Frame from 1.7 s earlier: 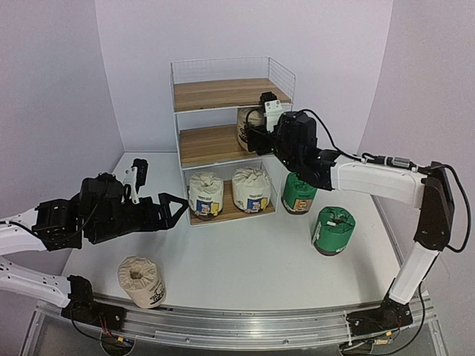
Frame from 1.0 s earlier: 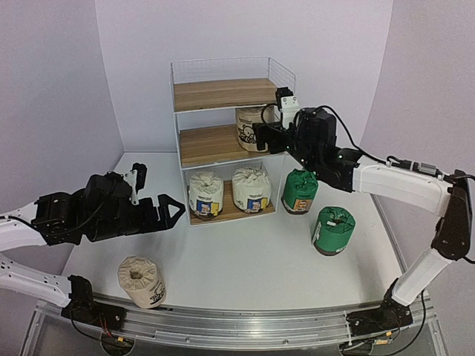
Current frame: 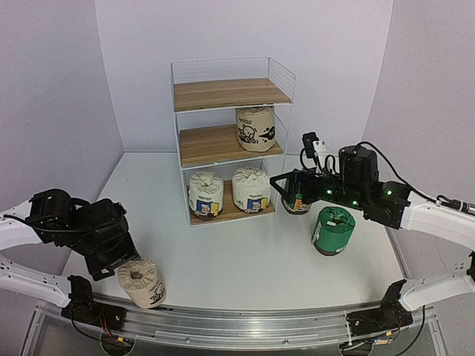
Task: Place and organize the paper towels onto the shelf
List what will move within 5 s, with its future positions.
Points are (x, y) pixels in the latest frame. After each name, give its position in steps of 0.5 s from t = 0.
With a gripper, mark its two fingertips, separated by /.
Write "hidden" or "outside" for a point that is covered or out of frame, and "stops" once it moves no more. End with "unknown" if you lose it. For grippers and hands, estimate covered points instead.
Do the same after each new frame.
beige wrapped paper roll: (142, 282) (142, 282) (150, 279) (173, 264) (222, 248) (225, 249) (222, 248) (222, 247) (223, 247) (225, 241) (227, 219)
robot's left gripper: (114, 273)/(138, 259) (110, 288)/(132, 277) (130, 284)/(138, 280) (158, 261)/(166, 257) (203, 250)/(211, 249) (211, 251)/(219, 249) (210, 252)/(218, 250) (208, 252)/(215, 250) (207, 251)/(214, 250) (199, 244)/(223, 239) (196, 218)/(225, 205)
robot's right gripper: (272, 181)/(296, 175) (272, 182)/(295, 178) (271, 186)/(294, 181) (253, 243)/(260, 214) (236, 264)/(242, 228) (233, 268)/(238, 233) (227, 266)/(234, 233) (223, 266)/(228, 233) (223, 257)/(227, 238) (226, 252)/(230, 233) (229, 235)/(236, 216)

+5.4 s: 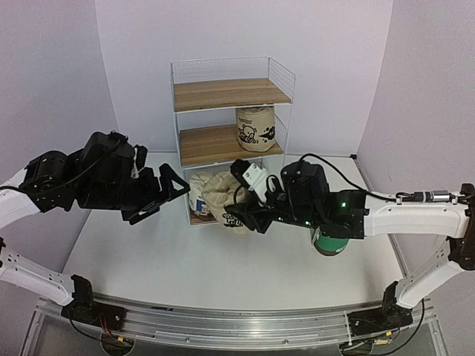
beige wrapped paper roll: (229, 202) (220, 171) (212, 143) (207, 140) (203, 138) (202, 136) (203, 134) (203, 133) (206, 134) (210, 135) (214, 136)
robot's left gripper: (158, 208)/(188, 189) (114, 228)/(143, 206) (119, 229)/(148, 207) (121, 227)/(150, 206) (123, 228)/(151, 206) (125, 229)/(153, 206) (125, 230)/(153, 208) (125, 230)/(153, 208) (127, 230)/(155, 209) (131, 230)/(160, 209) (133, 230)/(162, 210)
robot's right gripper: (228, 207)/(241, 191) (212, 151)/(231, 142) (204, 144)/(224, 136) (199, 141)/(219, 134) (196, 136)/(216, 130) (196, 135)/(215, 131) (196, 133)/(216, 130) (192, 133)/(220, 130) (194, 136)/(227, 132) (198, 140)/(232, 135) (199, 146)/(233, 138)

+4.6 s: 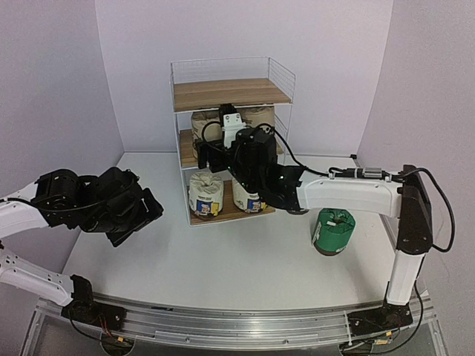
beige wrapped paper roll: (212, 135) (215, 136) (216, 136) (216, 136) (215, 136) (212, 136) (204, 135) stops
robot's left gripper: (132, 230)/(161, 210) (134, 229)/(163, 210) (134, 229)/(163, 209) (132, 231)/(160, 210) (131, 231)/(160, 210) (130, 230)/(158, 210) (128, 230)/(156, 210) (127, 230)/(154, 209) (127, 230)/(154, 209) (138, 228)/(167, 214) (152, 227)/(181, 215)
robot's right gripper: (197, 142)/(231, 135) (200, 147)/(234, 139) (202, 156)/(234, 147) (220, 145)/(246, 142) (210, 146)/(235, 143) (209, 145)/(235, 139) (200, 141)/(226, 134) (199, 140)/(224, 134) (211, 151)/(237, 145) (276, 186)/(305, 184) (336, 194)/(362, 204)

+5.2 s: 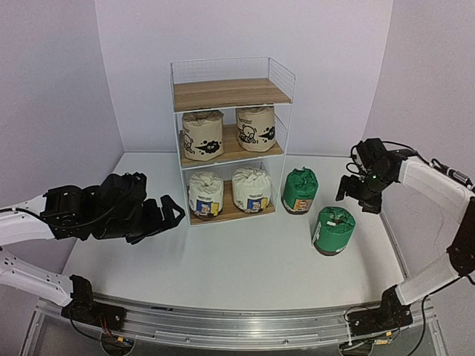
green wrapped paper roll: (333, 231) (333, 231) (333, 231) (326, 231) (312, 233) (285, 237) (283, 241) (284, 242) (284, 243) (280, 240) (273, 234)
robot's left gripper: (154, 227)/(183, 214) (156, 230)/(185, 218) (158, 230)/(187, 219) (160, 231)/(189, 221) (188, 226)/(216, 227) (249, 230)/(271, 250) (259, 235)/(278, 257) (266, 242)/(275, 253) (266, 241)/(276, 252) (260, 246)/(270, 255) (255, 232)/(257, 244)
robot's right gripper: (337, 198)/(362, 209) (339, 215)/(361, 225) (336, 223)/(354, 230) (336, 226)/(346, 230) (325, 230)/(332, 234) (294, 235)/(301, 240) (291, 239)/(299, 244) (293, 239)/(302, 244) (288, 229)/(308, 241) (309, 215)/(327, 222) (321, 237)/(318, 222)

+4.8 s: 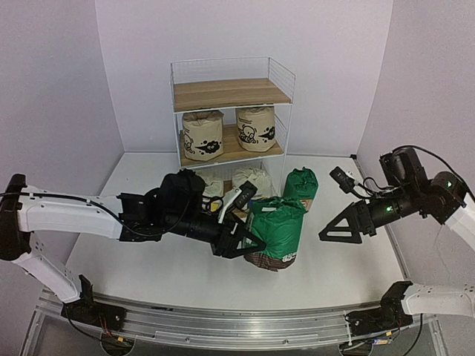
green wrapped paper roll: (275, 233) (272, 235) (271, 237) (273, 236) (274, 234) (274, 232) (277, 217) (279, 147) (260, 74) (260, 69) (263, 70)
robot's left gripper: (257, 236)/(264, 246) (253, 236)/(252, 248) (256, 238)/(256, 249) (258, 236)/(258, 246) (258, 236)/(258, 246) (255, 231)/(259, 245) (237, 208)/(252, 221) (190, 176)/(212, 181) (175, 198)/(202, 199) (181, 211)/(208, 213) (180, 211)/(207, 213)
robot's right gripper: (320, 236)/(328, 228) (319, 229)/(305, 209) (306, 241)/(288, 220) (292, 243)/(281, 221) (288, 238)/(282, 225) (286, 235)/(282, 223) (284, 218)/(286, 208) (285, 149)/(294, 143) (253, 70)/(274, 67) (252, 68)/(274, 64) (256, 69)/(278, 67)

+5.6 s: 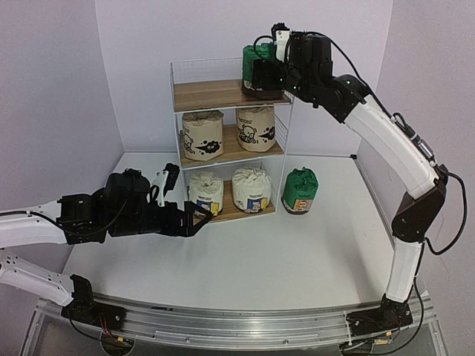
robot's left gripper: (184, 214)/(210, 216) (186, 214)/(212, 216) (187, 214)/(213, 216) (188, 214)/(214, 217) (188, 216)/(213, 219) (188, 216)/(213, 219) (187, 215)/(212, 218) (188, 217)/(212, 221) (191, 222)/(214, 226) (193, 226)/(218, 230) (194, 228)/(219, 232)
robot's right gripper: (251, 69)/(284, 67) (257, 64)/(291, 63) (266, 69)/(300, 68) (269, 79)/(303, 77) (272, 84)/(306, 82) (277, 84)/(310, 83) (288, 118)/(314, 110) (322, 175)/(349, 179) (313, 174)/(331, 183) (305, 184)/(318, 190) (306, 186)/(313, 190)

